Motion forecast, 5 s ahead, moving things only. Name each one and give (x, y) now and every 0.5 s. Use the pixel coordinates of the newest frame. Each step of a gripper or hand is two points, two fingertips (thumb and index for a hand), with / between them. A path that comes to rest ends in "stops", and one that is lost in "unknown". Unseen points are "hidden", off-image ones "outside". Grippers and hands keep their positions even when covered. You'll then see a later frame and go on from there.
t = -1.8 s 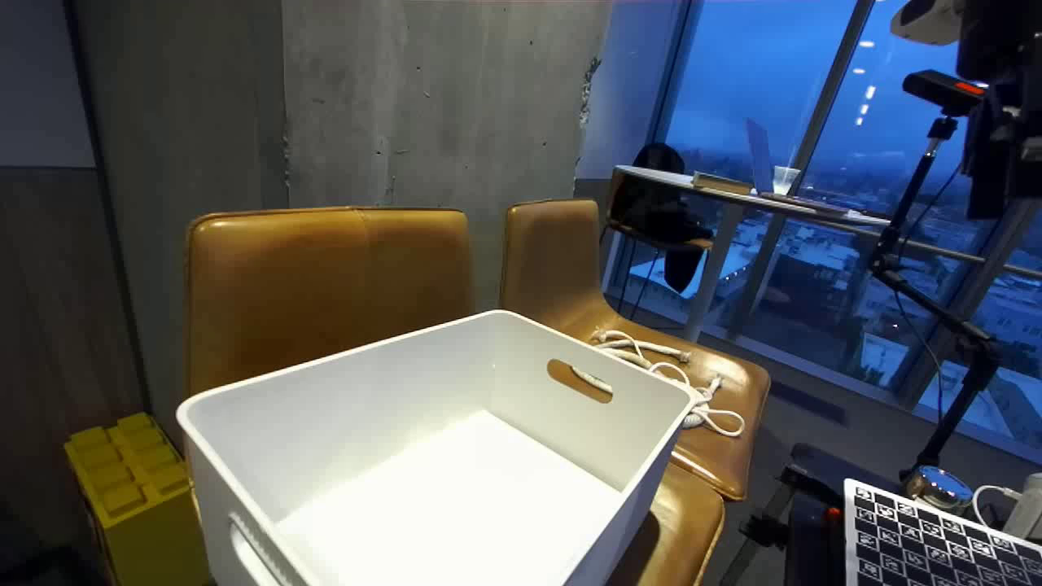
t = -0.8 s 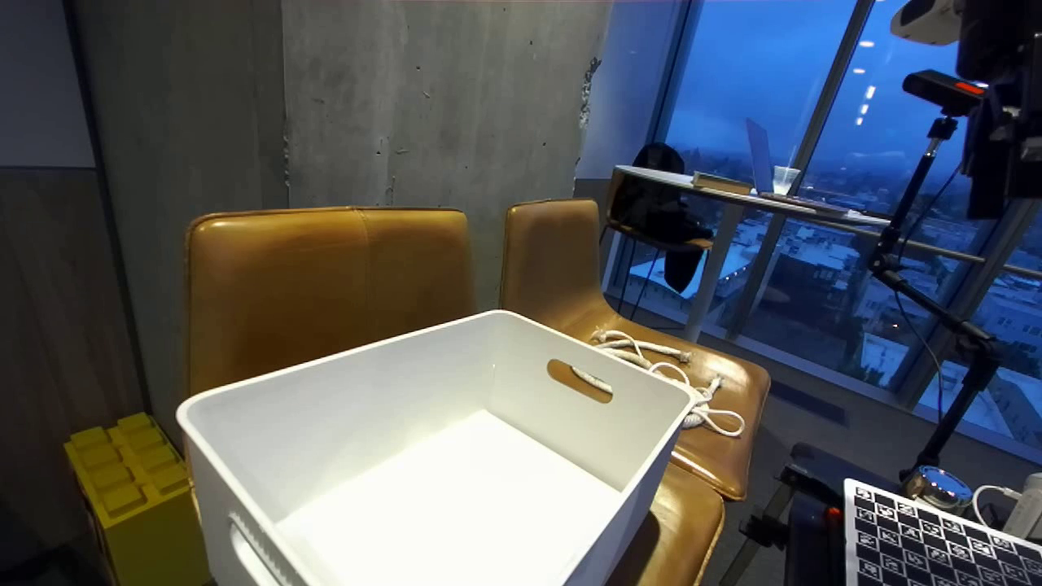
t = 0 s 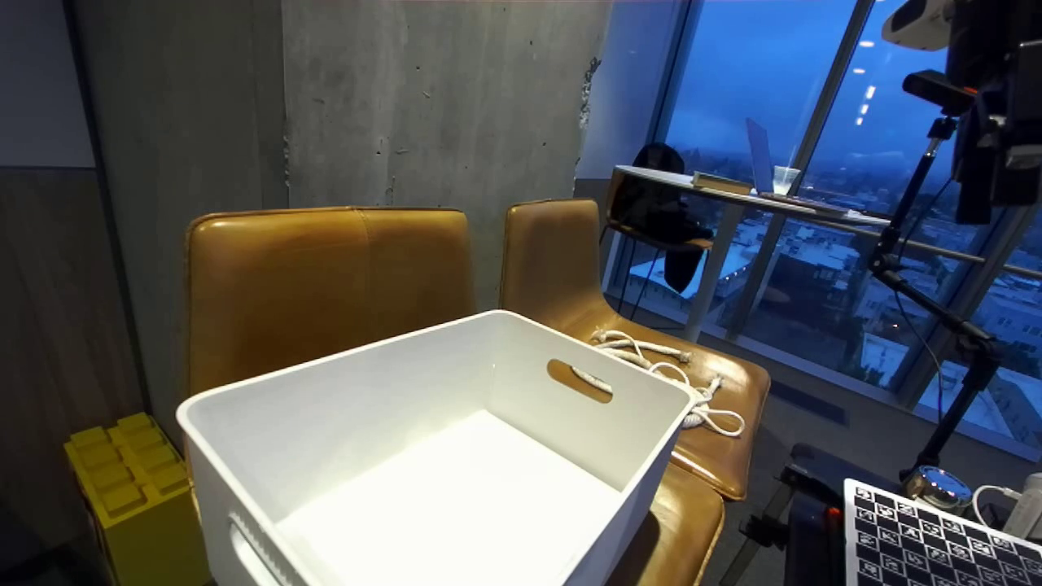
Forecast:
human hand: outside outside outside (1037, 298)/(1040, 316) (1030, 316)/(1039, 339) (1017, 330)/(1034, 352) (1013, 342)/(1031, 365) (1034, 345)/(1040, 363) (1036, 328)/(1039, 344) (1038, 318)/(1039, 332) (1037, 329)/(1039, 344)
gripper: (975, 223)/(1012, 208) (819, 261)/(808, 258) (759, 282)/(743, 285) (744, 273)/(738, 283) (709, 302)/(711, 318) (694, 332)/(698, 355) (675, 338)/(678, 362) (670, 344)/(671, 359) (697, 358)/(697, 359) (698, 332)/(698, 332) (668, 316)/(664, 327)

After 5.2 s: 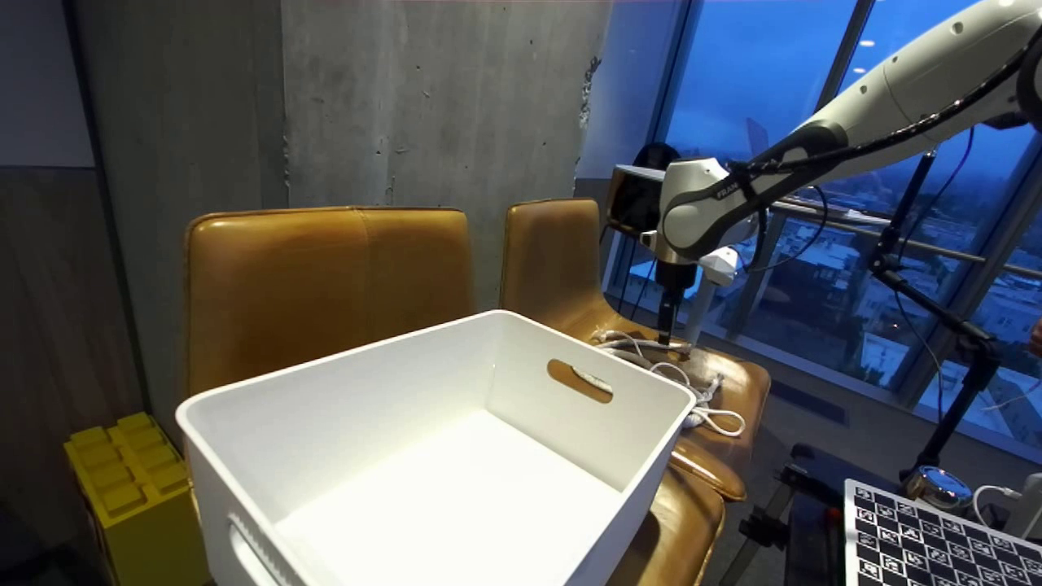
thick white rope: (632, 356) (632, 356) (632, 356) (632, 356) (631, 355) (629, 344) (627, 334) (604, 318) (602, 285) (540, 240) (477, 195)
gripper: (670, 326)/(665, 341) (676, 341)/(668, 362) (679, 349)/(672, 367) (680, 354)/(678, 359) (678, 351)/(677, 353) (670, 309)/(669, 311) (664, 277)/(663, 279) (630, 225)/(629, 227) (598, 99)/(597, 101) outside outside

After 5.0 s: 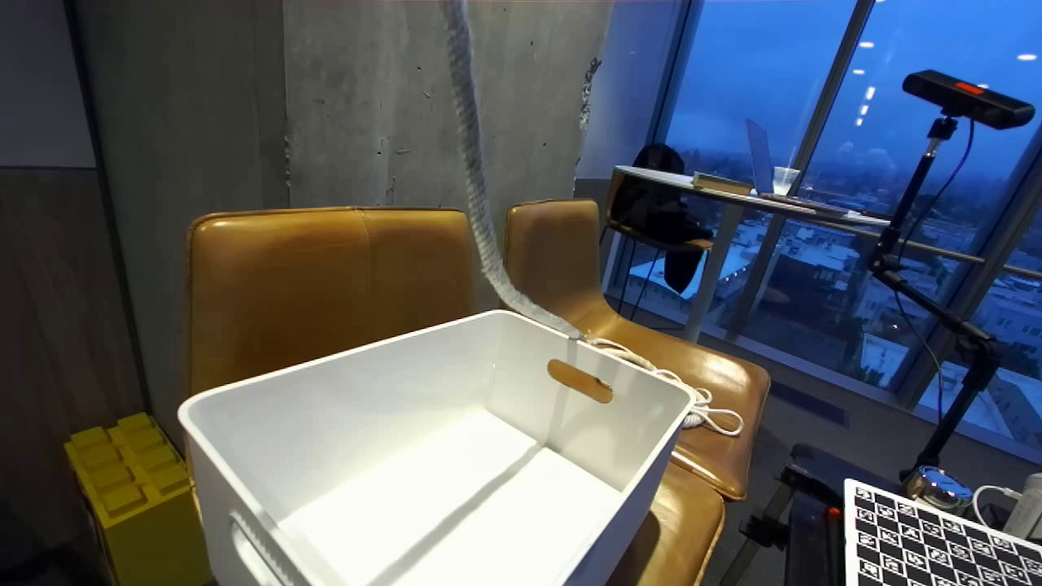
thick white rope: (477, 195) (423, 311) (474, 461) (474, 464) (474, 464) (474, 464) (474, 464) (474, 464) (479, 454) (486, 462) (494, 476)
gripper: outside (432, 74)/(427, 76) (481, 284)/(471, 302) (582, 286)/(571, 321) (620, 269)/(611, 292) (584, 271)/(560, 279) (565, 307)/(532, 310) (545, 320)/(523, 319) (525, 310)/(523, 309) (503, 294)/(500, 294) (523, 394)/(502, 399)

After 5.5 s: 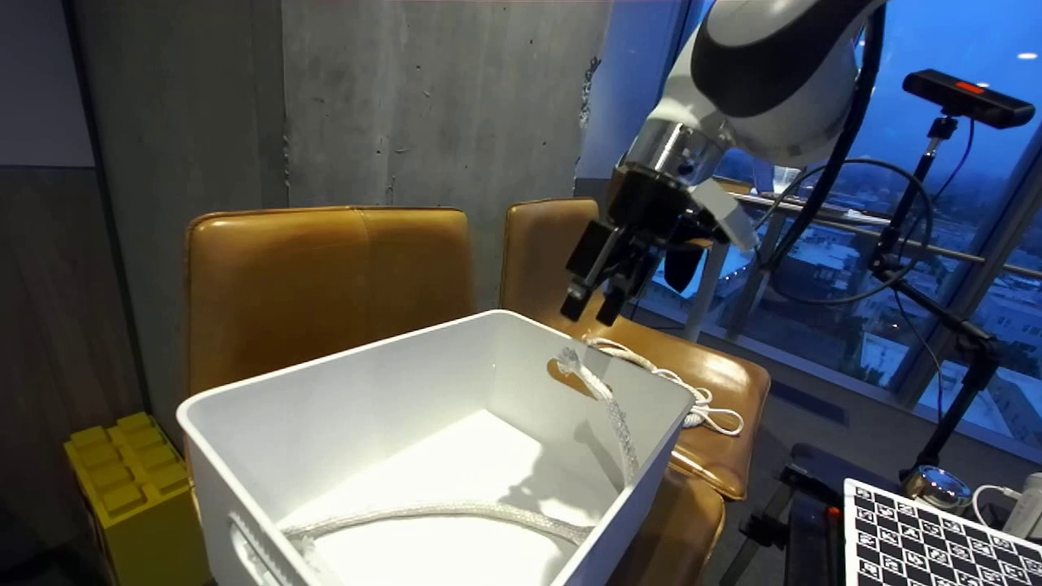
human hand: outside outside (1034, 319)/(1038, 336) (1025, 334)/(1034, 356) (1029, 336)/(1037, 356) (1034, 339)/(1039, 356) (1037, 340)/(1040, 356) outside outside outside outside
gripper: (599, 327)/(567, 324) (693, 276)/(672, 264) (699, 309)/(678, 303) (673, 346)/(647, 349) (660, 363)/(630, 369) (642, 368)/(625, 371) (639, 367)/(615, 373) (648, 361)/(617, 370) (662, 350)/(630, 358) (674, 359)/(643, 367) (665, 358)/(635, 368)

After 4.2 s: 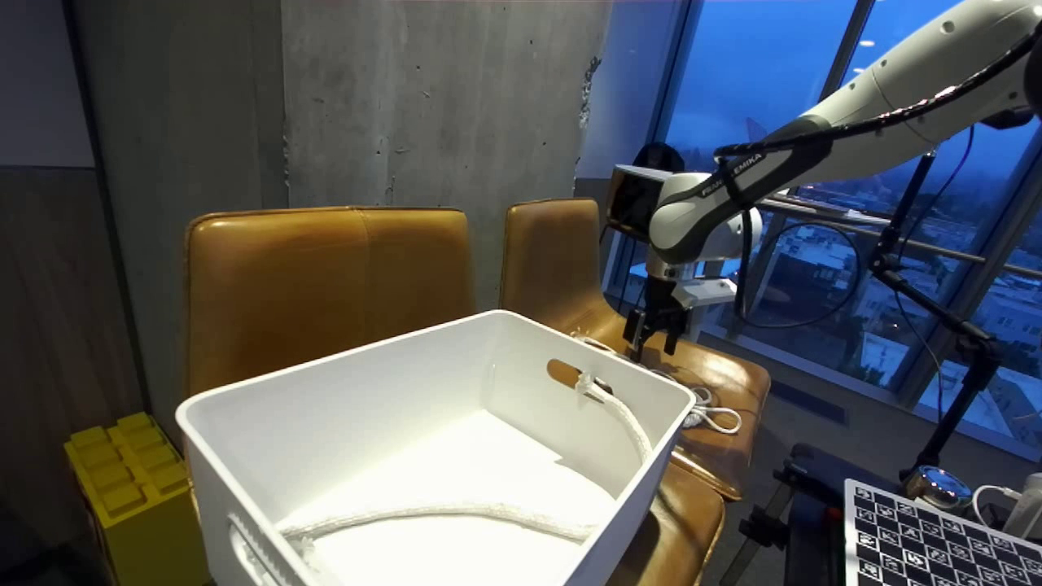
thick white rope: (646, 381) (646, 381) (646, 381) (646, 381) (646, 381) (646, 381) (643, 368) (620, 322) (589, 262) (561, 221) (533, 224)
thin white cord: (694, 404) (694, 404) (694, 404) (694, 404) (694, 404) (694, 404) (689, 401) (641, 379) (594, 361) stops
gripper: (669, 353)/(638, 361) (672, 361)/(641, 370) (663, 358)/(633, 368) (663, 363)/(633, 375) (656, 362)/(632, 371) (646, 368)/(640, 371) (641, 357)/(638, 358) (631, 292)/(628, 293) (606, 202)/(603, 202) (594, 145)/(590, 145) (556, 150)/(551, 150)

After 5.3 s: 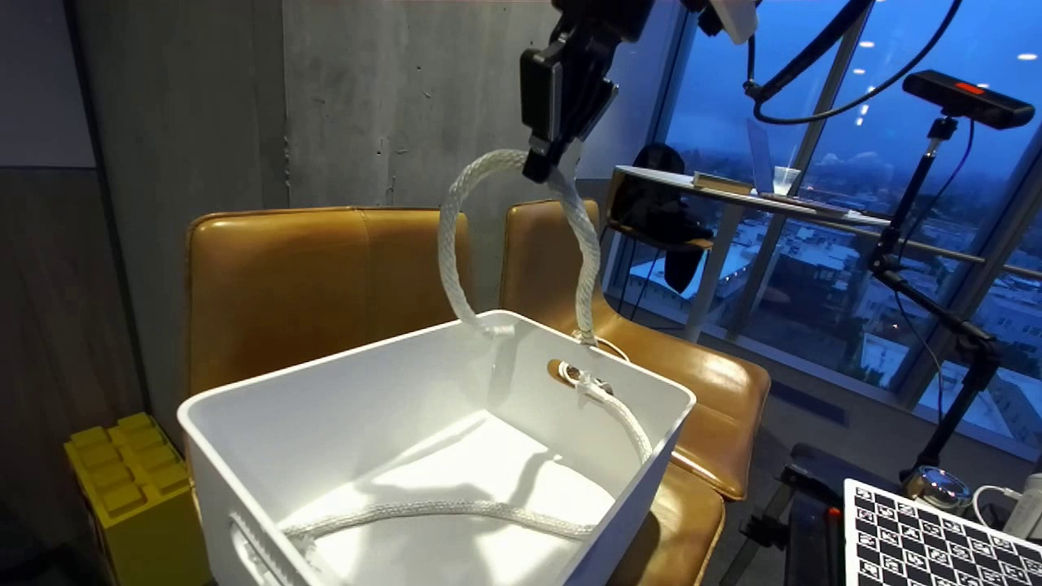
thick white rope: (508, 495) (508, 495) (508, 495) (508, 495) (508, 495) (518, 477) (524, 466) stops
thick white rope: (519, 236) (493, 291) (465, 355) (434, 433) (404, 511) (420, 519) (436, 511) stops
white plastic bin: (436, 462) (436, 462) (436, 462) (436, 462) (436, 462) (458, 455) (472, 451) stops
gripper: (540, 178)/(535, 179) (528, 243)/(522, 246) (491, 281)/(484, 285) (415, 416)/(396, 434) (523, 381)/(487, 420) (609, 301)/(579, 321) (663, 283)/(642, 288) (650, 313)/(627, 317) (615, 354)/(591, 361) (598, 373)/(587, 377) (606, 369)/(590, 374)

